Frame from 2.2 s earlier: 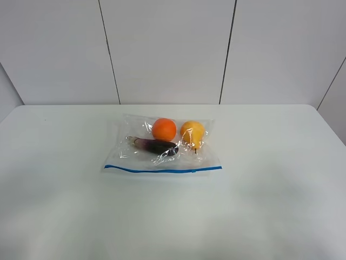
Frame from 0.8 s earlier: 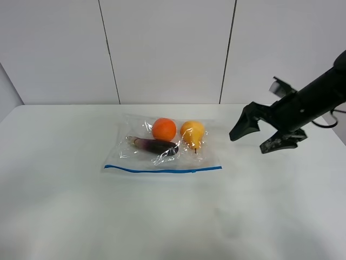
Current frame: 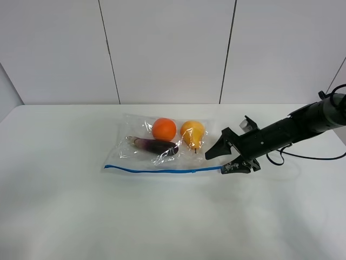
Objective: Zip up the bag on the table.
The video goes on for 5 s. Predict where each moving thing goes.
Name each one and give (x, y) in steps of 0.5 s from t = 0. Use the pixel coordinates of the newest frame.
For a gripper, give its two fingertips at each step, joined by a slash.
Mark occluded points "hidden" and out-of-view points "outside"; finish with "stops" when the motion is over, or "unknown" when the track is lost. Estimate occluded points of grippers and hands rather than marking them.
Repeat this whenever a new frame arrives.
clear zip bag of produce with blue zipper: (163, 145) (163, 145) (162, 145) (161, 144) (157, 134) (156, 130) stops
left gripper: outside outside outside outside outside outside outside outside outside (36, 67)/(44, 116) (115, 98)/(123, 151)
right gripper: (206, 158)/(221, 171) (209, 161)/(217, 169) (211, 162)/(215, 168) (211, 163)/(213, 166) (203, 140)/(205, 144) (201, 132)/(203, 136) stops

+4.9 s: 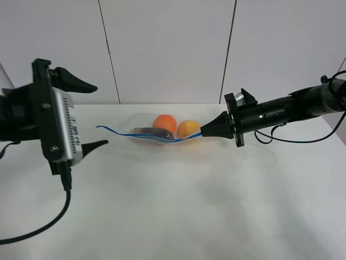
left gripper: (97, 88)/(108, 141) (149, 108)/(150, 159) (170, 114)/(168, 162) (181, 119)/(179, 165) (182, 118)/(181, 159) (182, 120)/(182, 153) (181, 128)/(181, 150) (179, 137)/(179, 143) (177, 137)/(177, 139) (169, 131)/(169, 133) (144, 120)/(144, 122)

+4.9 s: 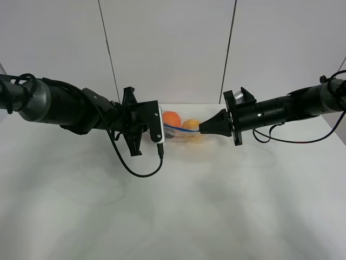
left gripper: (151, 122)/(151, 123) (119, 114)/(119, 116) (103, 115)/(103, 117) (95, 120)/(95, 122) (87, 118)/(87, 120) (88, 106)/(87, 108) (94, 93)/(86, 97) (86, 119)/(61, 126) (52, 151)/(18, 151) (21, 172)/(3, 172) outside

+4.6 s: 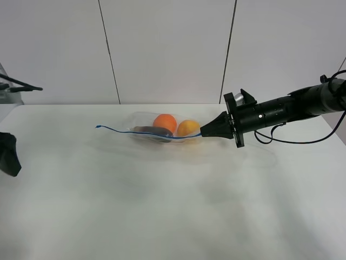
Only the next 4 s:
clear zip bag of produce with blue zipper: (157, 128) (157, 128) (157, 128) (157, 135) (158, 142) (158, 147) stops
right gripper: (201, 132)/(202, 136) (201, 132)/(202, 136) (201, 132)/(202, 136) (213, 128)/(226, 130) (226, 125)/(249, 123) (239, 122)/(272, 117) (263, 128)/(300, 124) (303, 184)/(335, 180) (334, 226)/(345, 225)

